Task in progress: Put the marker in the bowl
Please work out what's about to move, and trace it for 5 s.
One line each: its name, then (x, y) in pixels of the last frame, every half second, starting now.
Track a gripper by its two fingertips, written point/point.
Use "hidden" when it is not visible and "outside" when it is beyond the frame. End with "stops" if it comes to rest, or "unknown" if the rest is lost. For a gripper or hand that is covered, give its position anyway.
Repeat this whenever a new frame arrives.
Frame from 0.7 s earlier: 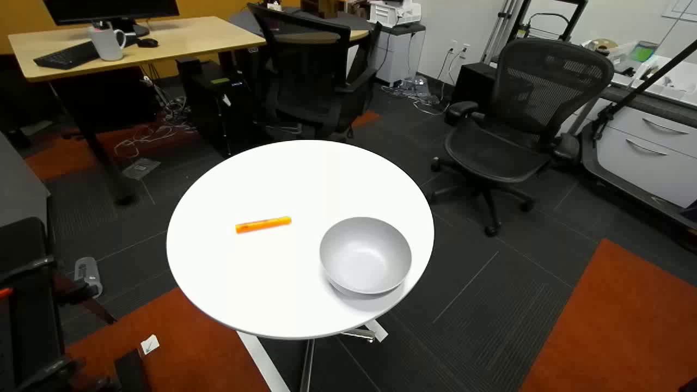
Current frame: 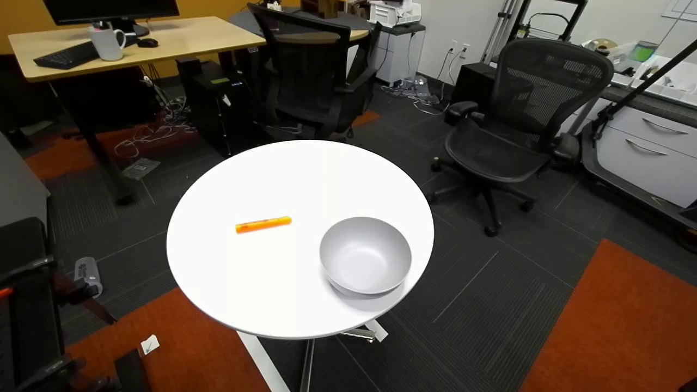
orange marker: (264, 224) (264, 224) (264, 224) (264, 224) (264, 224) (264, 224) (264, 225) (266, 226) (274, 217) (312, 179) (354, 166)
gripper: outside (107, 139)/(81, 86) (192, 182)/(172, 141) (237, 204)/(223, 171) (252, 216)/(243, 185) (266, 225)/(260, 195) (275, 234)/(273, 209) (279, 232)/(278, 223) (285, 225)/(284, 219) (328, 171)/(327, 164) (378, 162)/(378, 154)

